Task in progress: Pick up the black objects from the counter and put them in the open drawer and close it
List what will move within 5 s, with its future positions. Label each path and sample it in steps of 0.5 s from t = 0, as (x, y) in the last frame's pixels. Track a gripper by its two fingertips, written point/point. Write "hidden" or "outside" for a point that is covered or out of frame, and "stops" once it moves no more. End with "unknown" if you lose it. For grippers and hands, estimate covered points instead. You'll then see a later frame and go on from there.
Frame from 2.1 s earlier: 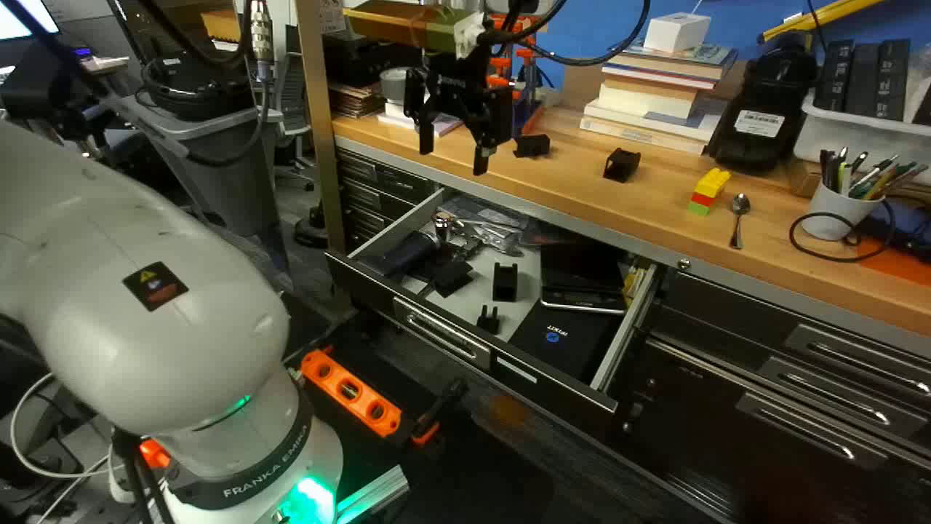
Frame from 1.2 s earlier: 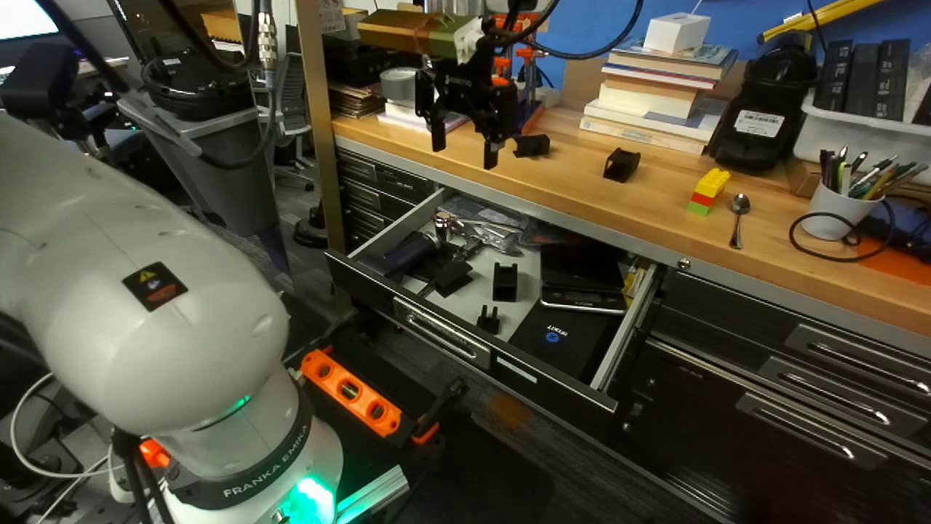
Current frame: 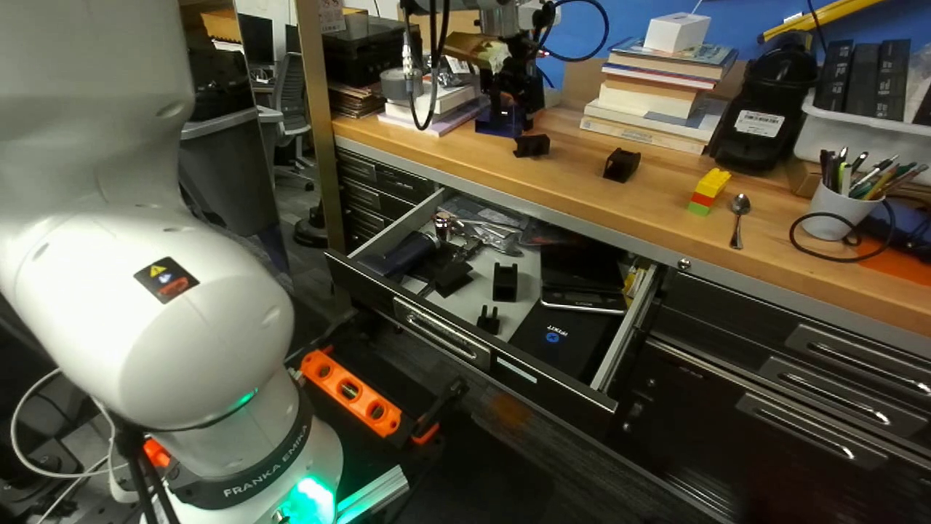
black plastic bracket: (532, 146) (532, 146) (533, 145) (535, 143) (535, 143) (535, 143) (535, 144) (536, 145) (544, 149) (535, 158) (499, 183)
gripper: (528, 128)/(498, 117) (515, 131)/(496, 117) (524, 142)/(510, 124) (533, 146)/(519, 127) (544, 133)/(531, 113) (541, 146)/(527, 128) (538, 159)/(525, 143) (537, 155)/(532, 148) (551, 160)/(544, 154) (544, 167)/(536, 162) (501, 196)/(492, 190)

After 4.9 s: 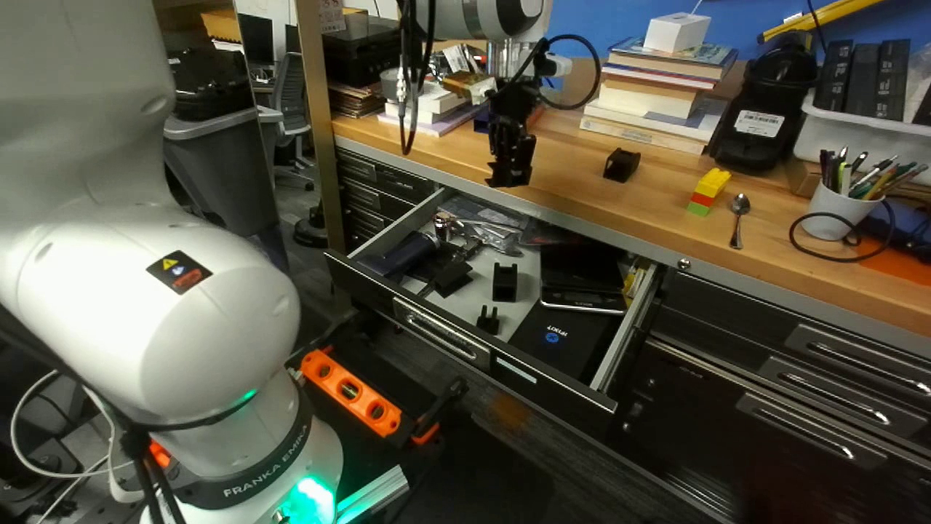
black plastic bracket: (509, 173) (472, 208) (462, 231) (460, 248) (467, 257) stops
gripper: (514, 187)/(505, 181) (474, 223)/(467, 216) (464, 242)/(457, 235) (461, 251)/(455, 242) (470, 255)/(459, 241) (494, 234)/(477, 213) (525, 163)/(503, 147) (572, 122)/(537, 112) (615, 138)/(573, 132) (641, 154)/(599, 148) (654, 170)/(611, 163)

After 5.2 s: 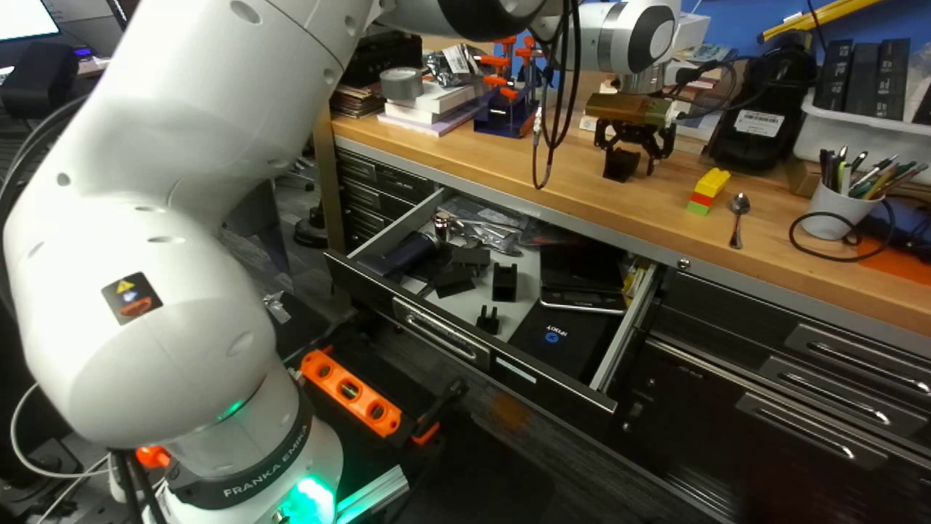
black plastic bracket: (621, 164) (621, 166) (616, 152) (592, 144) (547, 161) (501, 206) (469, 242) (443, 270) (433, 281) (435, 289) (436, 294)
gripper: (650, 173)/(610, 166) (637, 173)/(615, 168) (633, 163)/(611, 159) (614, 151)/(593, 145) (561, 173)/(549, 165) (510, 223)/(508, 213) (476, 266)/(480, 255) (443, 291)/(451, 279) (434, 298)/(443, 286) (437, 300)/(447, 287) (435, 296)/(453, 274)

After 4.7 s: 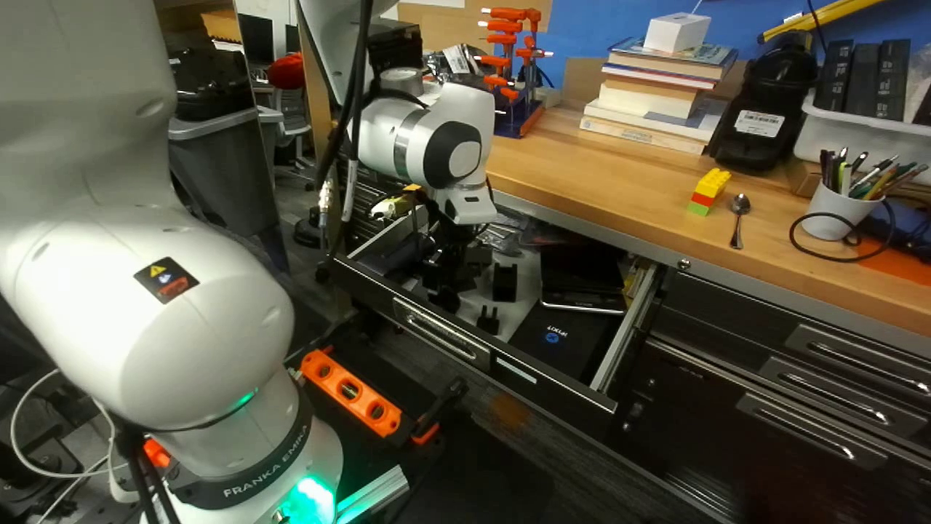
black plastic bracket: (473, 258) (480, 258) (480, 258) (480, 258) (480, 258) (480, 258) (481, 257) (486, 251) (492, 246) hidden hidden
black drawer with silver handle: (492, 303) (492, 303) (492, 303) (492, 303) (492, 303) (492, 303) (492, 302) (497, 299) (502, 295) (511, 285) (520, 272)
gripper: (436, 302)/(448, 287) (438, 289)/(454, 267) (438, 273)/(458, 256) (420, 288)/(448, 272) (416, 303)/(443, 283) (422, 303)/(448, 281) (418, 311)/(445, 290) (413, 321)/(440, 299) (428, 309)/(452, 285) (458, 271)/(474, 245) (470, 244)/(479, 220)

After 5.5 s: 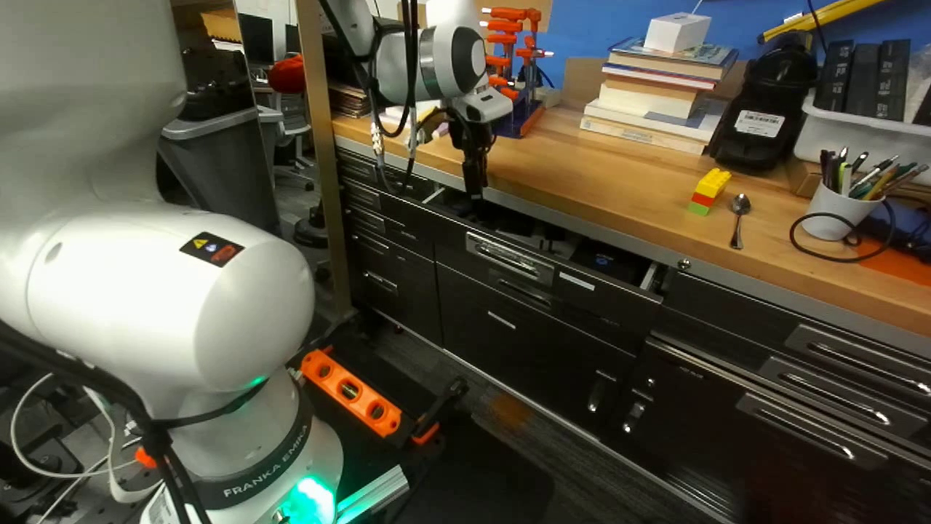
gripper: (480, 209)/(482, 188) (468, 207)/(476, 197) (453, 242)/(466, 236) (432, 285)/(451, 276) (439, 291)/(456, 275) (455, 273)/(472, 252) (455, 264)/(472, 243) (457, 251)/(466, 232) (475, 217)/(471, 204) (506, 166)/(480, 153) (543, 112)/(489, 102)

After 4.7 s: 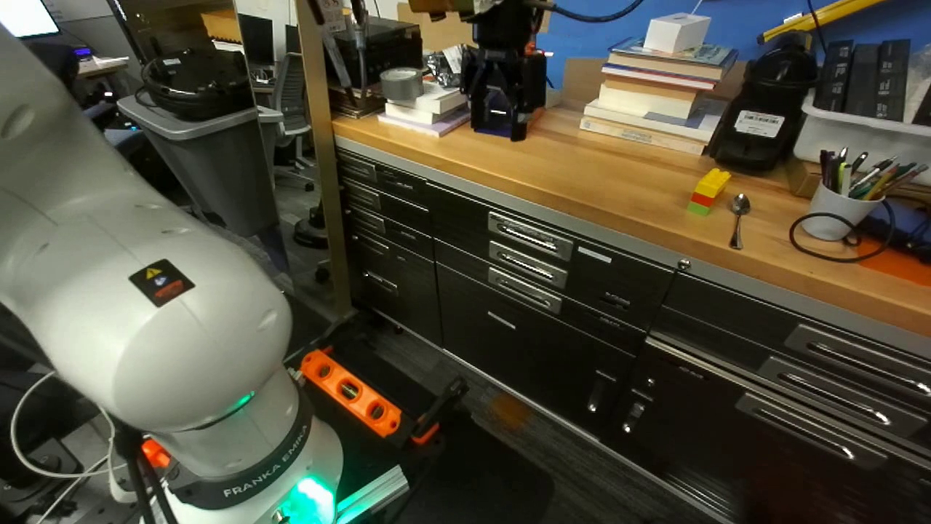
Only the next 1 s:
gripper: (519, 141)/(481, 129) (563, 91)/(497, 81) (575, 75)/(499, 66)

